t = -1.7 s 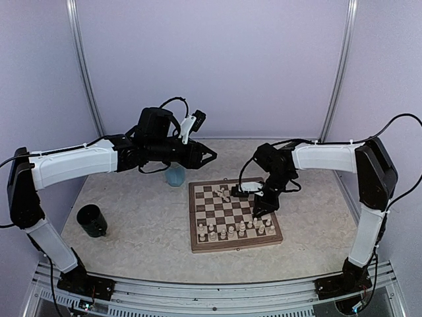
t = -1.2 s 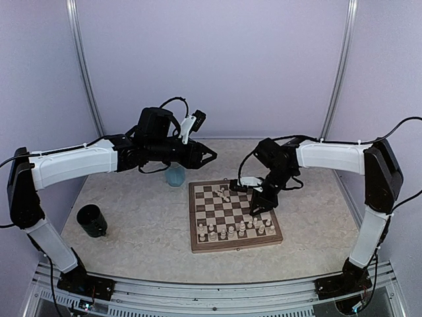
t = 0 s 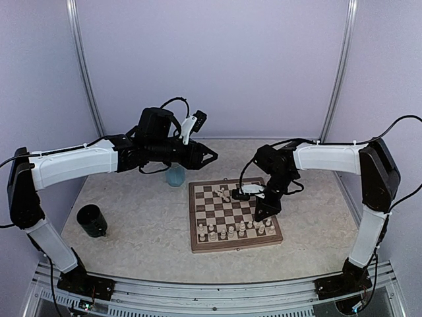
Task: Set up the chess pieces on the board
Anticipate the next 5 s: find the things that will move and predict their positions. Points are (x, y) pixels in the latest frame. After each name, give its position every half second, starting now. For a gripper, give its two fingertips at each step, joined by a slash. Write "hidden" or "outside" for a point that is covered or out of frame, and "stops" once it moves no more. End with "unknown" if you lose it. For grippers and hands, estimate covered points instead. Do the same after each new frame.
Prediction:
white pawn: (222, 192) (222, 192) (222, 192) (222, 192) (222, 192) (222, 192) (222, 191) (223, 195) (226, 198) (227, 188) (226, 172)
white pawn: (218, 193) (218, 193) (218, 193) (218, 193) (218, 193) (218, 193) (218, 193) (220, 196) (226, 199) (229, 188) (229, 170)
white bishop: (226, 198) (226, 198) (226, 198) (226, 198) (226, 198) hidden hidden (227, 199) (232, 200) (235, 190) (235, 173)
robot's left gripper: (208, 152)/(217, 157) (208, 153)/(217, 157) (208, 153)/(217, 157) (208, 153)/(217, 158) (205, 168)/(216, 174) (185, 165)/(197, 168) (184, 167)/(196, 170) (184, 166)/(197, 169) (191, 172)/(203, 171) (209, 190)/(219, 188) (217, 180)/(224, 181)
robot's right gripper: (257, 221)/(257, 218) (257, 222)/(257, 220) (260, 222)/(260, 219) (256, 214)/(257, 208) (241, 190)/(243, 184) (227, 203)/(229, 197) (225, 201)/(228, 195) (223, 196)/(224, 194) (236, 200)/(237, 197) (237, 196)/(238, 193) (237, 174)/(237, 171)

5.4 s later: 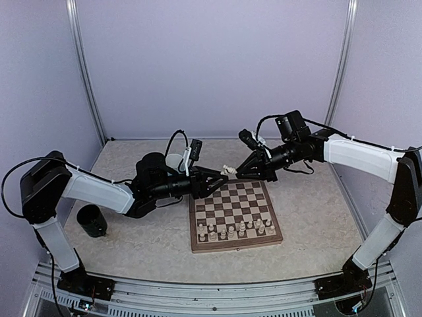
white pawn: (225, 171) (227, 171) (228, 172) (227, 176) hidden hidden (217, 215) stops
white pawn: (228, 169) (229, 168) (236, 172) (242, 176) (243, 180) (242, 183) (240, 187) (238, 188) (238, 188) (239, 188) (237, 183)
white bishop: (235, 172) (235, 172) (242, 175) (248, 179) (249, 183) (248, 186) (246, 190) stops
robot's left gripper: (222, 175)/(227, 179) (224, 175)/(225, 176) (227, 176)/(228, 176) (217, 189)/(220, 190) (214, 212)/(216, 213) (212, 215)/(218, 219) (213, 207)/(222, 212) (218, 176)/(226, 175) (231, 183)/(238, 183) (234, 186)/(238, 185) (234, 182)/(236, 182)
robot's right gripper: (238, 175)/(238, 173) (238, 176)/(238, 173) (244, 174)/(245, 172) (250, 182)/(251, 180) (251, 186)/(252, 183) (251, 189)/(252, 187) (250, 191)/(251, 189) stops

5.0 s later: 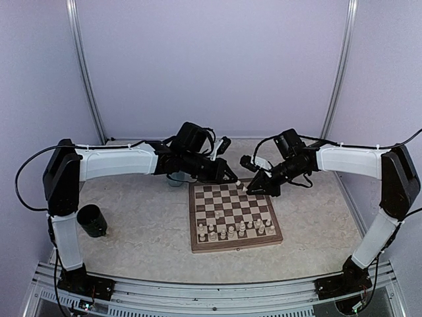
white pawn: (217, 215) (217, 215) (217, 215) (217, 215) hidden hidden (217, 215) (217, 215) (217, 217) (219, 225) (220, 227)
white pawn: (237, 182) (234, 194) (234, 218) (232, 223) stops
white bishop: (246, 190) (255, 184) (264, 177) stops
robot's left gripper: (234, 180)/(236, 180) (225, 196)/(227, 197) (233, 214)/(235, 215) (231, 220)/(233, 221) (232, 223)/(234, 225) (232, 221)/(238, 225) (217, 197)/(226, 202) (214, 207)/(222, 212) (217, 213)/(219, 214) (222, 222)/(224, 223) (222, 224)/(224, 225)
robot's right gripper: (249, 192)/(249, 190) (259, 186)/(260, 183) (266, 179)/(267, 177) stops

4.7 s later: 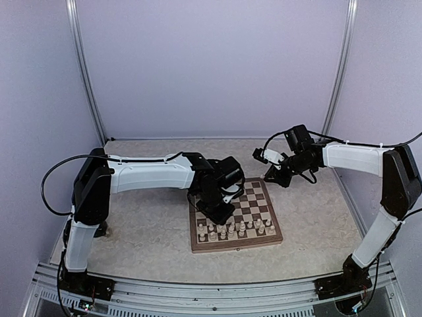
white bishop: (264, 177) (263, 177) (261, 174) (242, 159) (240, 165) hidden (241, 156) (247, 145) (251, 136) (253, 136) (255, 136)
robot's left gripper: (222, 223)/(223, 224) (222, 224)/(225, 226) (221, 195)/(230, 200) (225, 158)/(232, 158) (232, 161)/(237, 160) (236, 170)/(239, 169) (236, 167)/(238, 167) (243, 143)/(244, 142) (242, 137)/(244, 136) (247, 142)/(249, 142) (250, 140)/(252, 140)
robot's right gripper: (266, 179)/(267, 177) (266, 179)/(267, 177) (263, 176)/(264, 174) (245, 162)/(246, 159) (240, 170)/(240, 167) (240, 171)/(241, 168) (245, 164)/(248, 154) (256, 141)/(257, 139) (258, 138)/(256, 140) (259, 135)/(256, 137) (258, 135)/(257, 136)

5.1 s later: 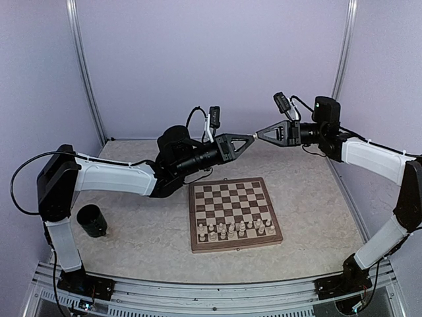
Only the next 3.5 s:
white bishop: (255, 136) (258, 136) (257, 204) (255, 225) (254, 231) stops
robot's left gripper: (251, 140)/(252, 139) (220, 141)/(229, 141) (178, 137)/(188, 139) (175, 136)/(185, 138) (175, 136)/(185, 138) (177, 137)/(186, 139) (178, 139)/(188, 140) (173, 138)/(184, 140)
robot's right gripper: (258, 135)/(257, 135) (263, 134)/(263, 132) (261, 202)/(260, 199) (258, 230)/(257, 226) (254, 230)/(254, 227) (252, 231)/(252, 228) (253, 229)/(252, 220) (280, 153)/(293, 136)

